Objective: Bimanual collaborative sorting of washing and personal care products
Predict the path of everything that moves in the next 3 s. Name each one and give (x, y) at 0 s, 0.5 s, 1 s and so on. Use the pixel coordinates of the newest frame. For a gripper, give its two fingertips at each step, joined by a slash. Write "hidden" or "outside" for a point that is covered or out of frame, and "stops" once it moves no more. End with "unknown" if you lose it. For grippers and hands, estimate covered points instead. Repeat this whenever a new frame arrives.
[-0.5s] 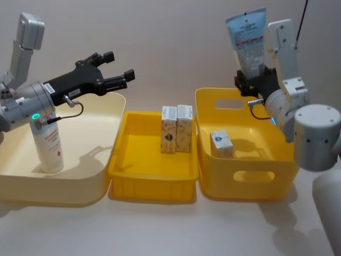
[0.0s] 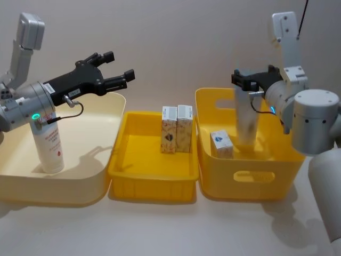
blue and white tube: (247, 108) (242, 127) (237, 146) (234, 144) stops
robot's left gripper: (113, 51)/(133, 69) (113, 51)/(133, 69) (113, 51)/(133, 69) (113, 51)/(133, 69) (113, 51)/(133, 69) (118, 46)/(138, 65) (131, 36)/(153, 57)
robot's right gripper: (238, 74)/(269, 69) (237, 74)/(270, 69) (237, 74)/(269, 70) (237, 74)/(269, 70) (236, 74)/(269, 70) (232, 65)/(264, 60) (224, 38)/(257, 33)

